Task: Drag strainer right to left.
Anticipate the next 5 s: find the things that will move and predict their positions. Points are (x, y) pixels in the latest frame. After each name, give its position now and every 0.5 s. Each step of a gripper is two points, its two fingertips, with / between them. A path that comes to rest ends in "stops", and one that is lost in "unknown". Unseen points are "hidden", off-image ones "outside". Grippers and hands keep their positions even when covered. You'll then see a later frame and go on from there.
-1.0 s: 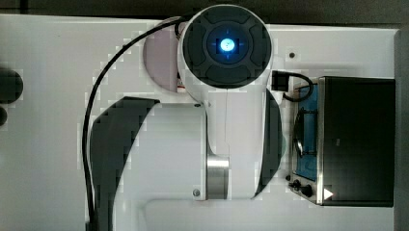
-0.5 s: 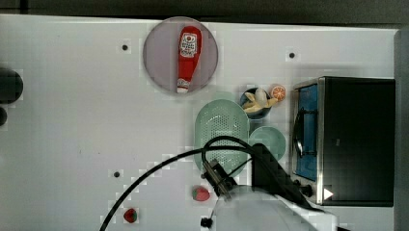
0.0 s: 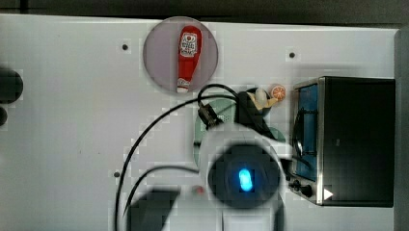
green oval strainer: (222, 139) (222, 139) (222, 139) (211, 137) (206, 138) (183, 139) (160, 141) (132, 140) (111, 140) (96, 139) (80, 135)
gripper: (230, 153)/(210, 119) (216, 158)/(208, 132) (211, 149)/(207, 123) (196, 151)/(192, 125) (188, 153)/(184, 127) (167, 149)/(167, 123) (142, 151)/(144, 125) (114, 150)/(116, 125) (95, 150)/(96, 125) (82, 151)/(85, 125) (72, 145)/(75, 120)

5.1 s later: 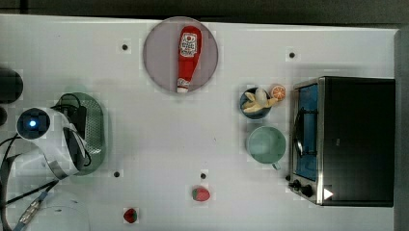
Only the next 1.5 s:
green oval strainer: (76, 134) (84, 133) stops
gripper: (71, 145)/(74, 119) (85, 151)/(81, 124) (148, 109)/(126, 70) (322, 165)/(304, 118)

